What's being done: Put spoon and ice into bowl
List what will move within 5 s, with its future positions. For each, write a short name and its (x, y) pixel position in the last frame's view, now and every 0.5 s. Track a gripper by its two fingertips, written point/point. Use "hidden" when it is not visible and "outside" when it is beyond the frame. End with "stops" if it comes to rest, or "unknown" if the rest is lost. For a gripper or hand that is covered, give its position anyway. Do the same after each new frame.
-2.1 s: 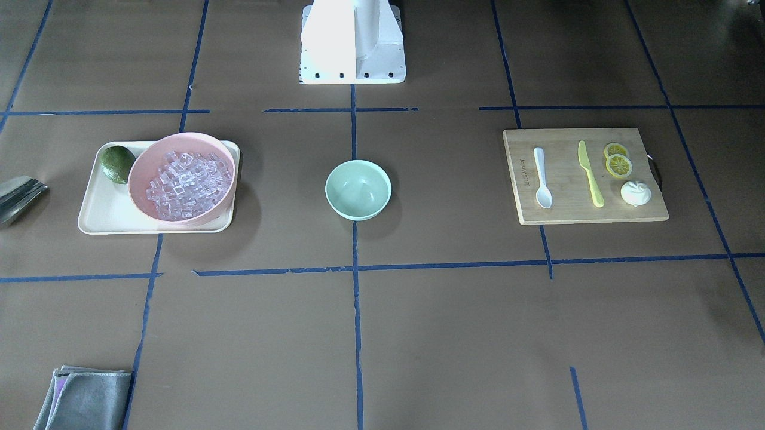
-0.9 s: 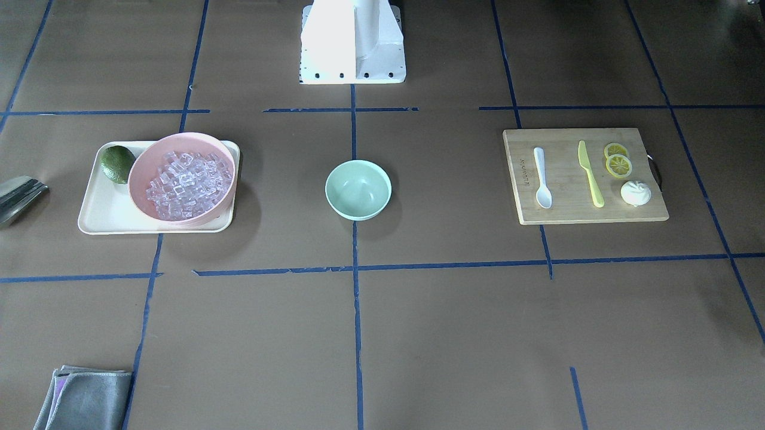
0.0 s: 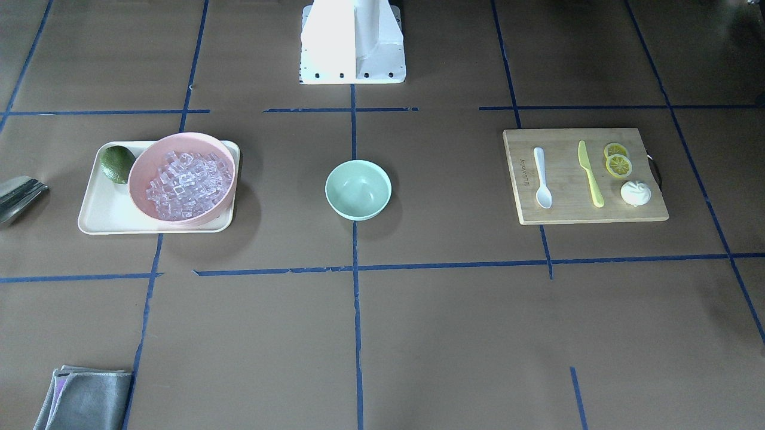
white plastic spoon: (541, 179) (541, 179) (541, 179) (541, 179) (541, 179) (524, 178) (486, 177) (444, 175) (386, 171) (358, 171) (359, 175)
robot's left gripper: outside/(730, 117) (659, 156)/(623, 149) (579, 176)/(543, 169) (559, 180)/(528, 174) (557, 183)/(530, 179) (545, 184)/(536, 182) (523, 183)/(517, 182) (415, 164)/(409, 163) (360, 163)/(354, 162) (358, 170)/(351, 169) (374, 173)/(344, 168)

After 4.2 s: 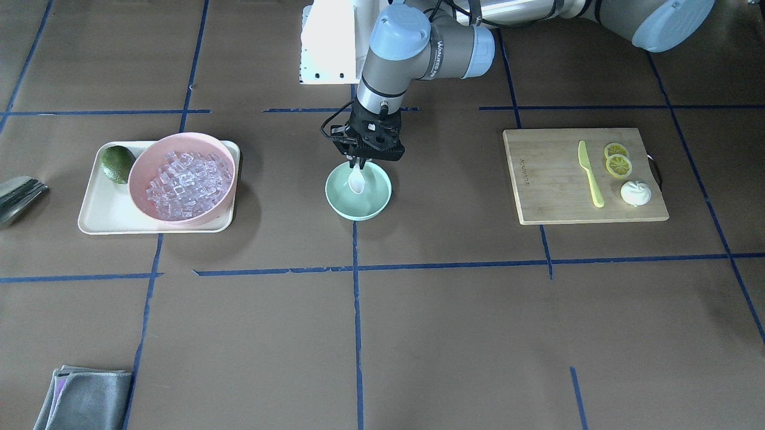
clear ice cube: (195, 174) (195, 174) (195, 174) (195, 174) (195, 174) (195, 174) (196, 174) (212, 170) (228, 167) (277, 166) (334, 171)
robot's left gripper: (358, 167)/(351, 166) (364, 172)/(350, 171) (388, 167)/(348, 161) (445, 155)/(405, 148) (518, 133)/(478, 123) (527, 123)/(485, 112) (527, 121)/(485, 110) (528, 121)/(487, 109) (528, 120)/(486, 108) (538, 119)/(495, 108) (542, 119)/(499, 108)
robot's right gripper: outside outside outside (70, 136)/(23, 141) (174, 163)/(129, 165) (202, 174)/(159, 177) (204, 177)/(165, 178) (204, 177)/(190, 178) (239, 165)/(227, 167) (315, 159)/(303, 160) (356, 176)/(344, 176)

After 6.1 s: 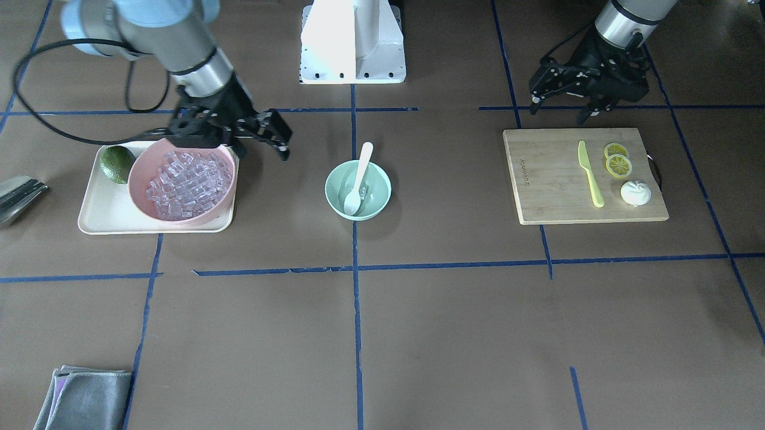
robot's left gripper: (597, 125)/(553, 115) (691, 134)/(642, 121) outside/(745, 128) outside/(761, 127) outside/(761, 130) outside/(757, 114) outside/(754, 111) outside/(755, 112) outside/(761, 111) outside outside
robot's right gripper: (230, 154)/(191, 151) (44, 141)/outside outside outside stops

